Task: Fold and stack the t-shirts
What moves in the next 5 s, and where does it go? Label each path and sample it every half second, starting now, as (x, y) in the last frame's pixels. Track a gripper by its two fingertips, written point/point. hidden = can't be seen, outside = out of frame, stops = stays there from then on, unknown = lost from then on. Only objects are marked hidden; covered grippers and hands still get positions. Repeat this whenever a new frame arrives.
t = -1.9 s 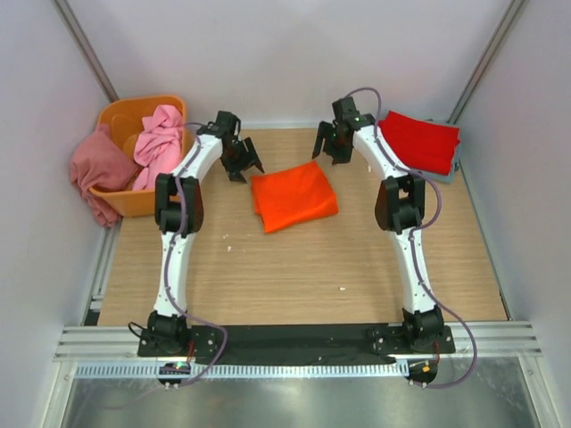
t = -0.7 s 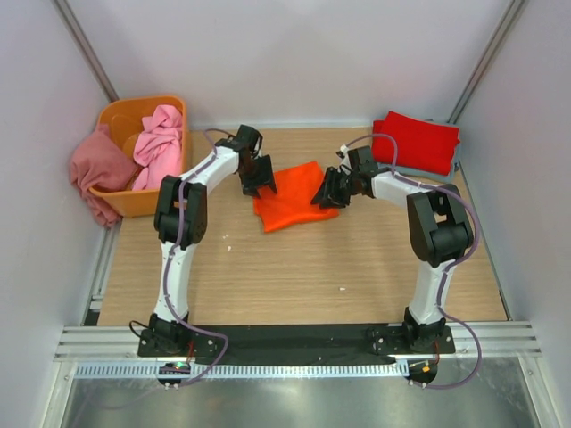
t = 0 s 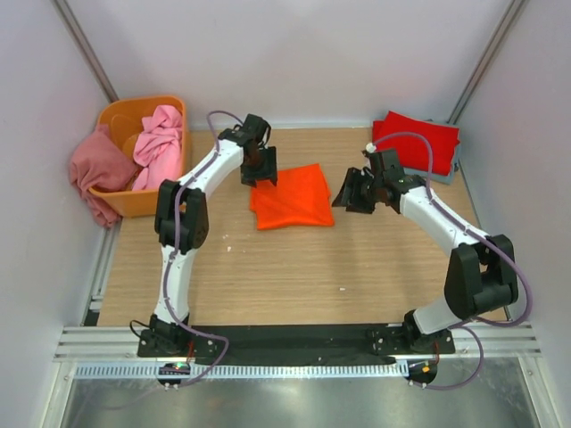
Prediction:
orange folded t-shirt: (292, 197) (292, 198) (293, 202) (295, 205) (295, 205) (295, 205) (284, 209) (290, 193) (310, 171) (341, 145) (373, 130)
robot's left gripper: (259, 186)/(277, 184) (265, 211)/(281, 209) (261, 227)/(275, 225) (244, 214)/(263, 212) (204, 225)/(228, 224) (187, 235)/(212, 233) (184, 238)/(210, 236) (180, 239)/(208, 237) stops
robot's right gripper: (333, 205)/(346, 209) (302, 169)/(312, 172) (308, 183)/(316, 187) (313, 181)/(326, 187) (337, 186)/(352, 193) (327, 188)/(338, 195) (313, 200)/(315, 201) (307, 191)/(307, 192) (330, 151)/(330, 151) (354, 120)/(355, 120) (388, 100)/(389, 101)

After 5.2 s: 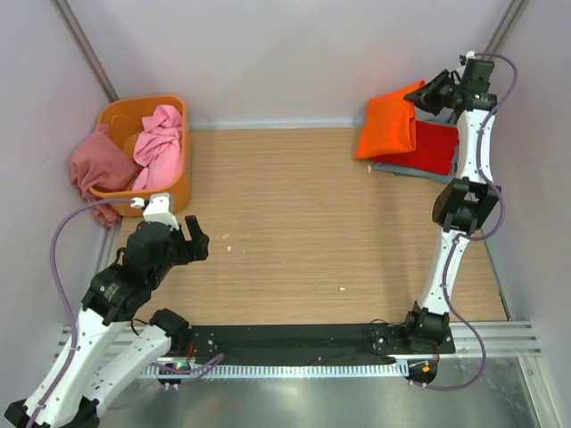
orange folded t-shirt: (389, 123) (401, 122) (411, 137) (415, 140) (416, 140) (416, 140) (415, 139) (417, 138) stops
robot's right gripper: (404, 98)/(405, 99) (425, 99)/(425, 100) (437, 115)/(442, 126) (460, 132)/(474, 147) (439, 149)/(451, 164) (427, 163)/(438, 178) (428, 169)/(436, 180) (444, 158)/(445, 159) (446, 169)/(448, 170) (464, 148)/(479, 161) (387, 175)/(409, 186)

